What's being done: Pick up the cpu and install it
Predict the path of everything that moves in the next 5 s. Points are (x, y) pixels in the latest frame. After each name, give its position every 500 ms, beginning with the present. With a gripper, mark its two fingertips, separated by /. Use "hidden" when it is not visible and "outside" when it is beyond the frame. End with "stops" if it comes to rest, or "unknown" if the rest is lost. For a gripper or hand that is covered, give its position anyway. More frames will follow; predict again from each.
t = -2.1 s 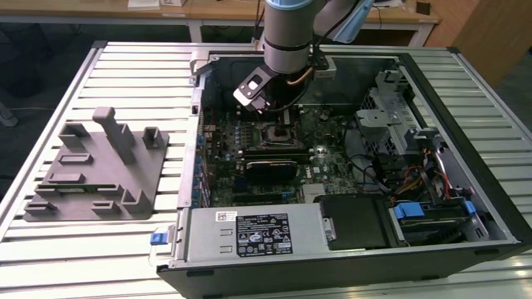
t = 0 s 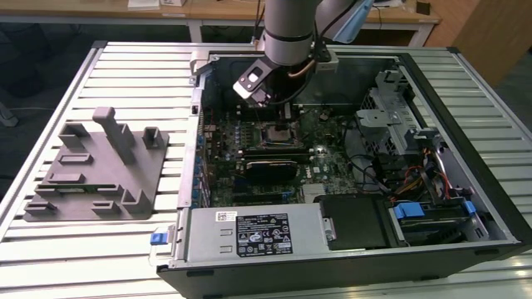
gripper: (280, 129)/(280, 129) (280, 128)/(280, 128) (280, 128)/(280, 128) (280, 128)/(280, 128) (281, 125)/(281, 125) (281, 121)/(281, 120) (282, 119)/(282, 118) (282, 118)/(282, 118) stops

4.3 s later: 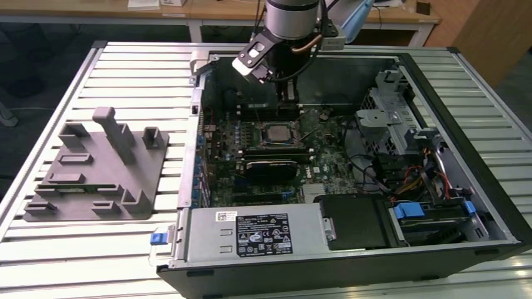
gripper: (282, 114)/(282, 114) (282, 114)/(282, 114) (282, 114)/(282, 114) (282, 113)/(282, 113) (283, 111)/(283, 110) (283, 109)/(283, 109) (283, 109)/(283, 109) (283, 109)/(283, 109) (283, 108)/(283, 108) (284, 104)/(284, 104) (284, 101)/(284, 101)

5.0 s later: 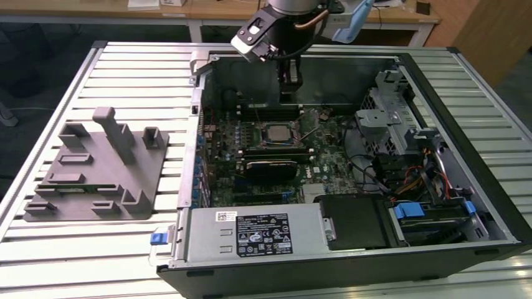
gripper: (284, 101)/(284, 101) (285, 97)/(285, 97) (285, 97)/(285, 97) (288, 97)/(288, 97) (292, 97)/(292, 97) (298, 97)/(298, 97) (304, 97)/(304, 97) (312, 97)/(312, 97) (320, 98)/(320, 98) (323, 101)/(323, 100) (326, 104)/(326, 104)

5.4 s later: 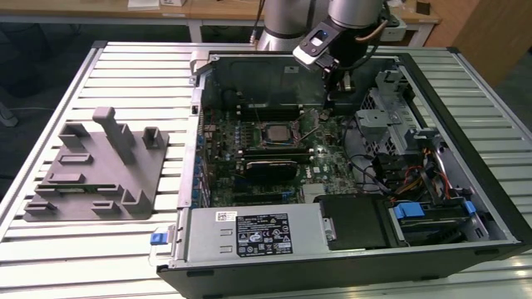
metal socket lever: (308, 134) (308, 134) (308, 134) (308, 134) (308, 134) (307, 133) (305, 131) (303, 129) (301, 128) (296, 128) (291, 129)
gripper: (327, 107)/(327, 106) (328, 110)/(327, 110) (327, 113)/(327, 113) (327, 116)/(327, 116) (326, 118)/(326, 118) (326, 118)/(326, 118) (323, 119)/(323, 118) (315, 119)/(315, 119) (306, 119)/(306, 119) (298, 119)/(297, 119) (291, 119)/(291, 119)

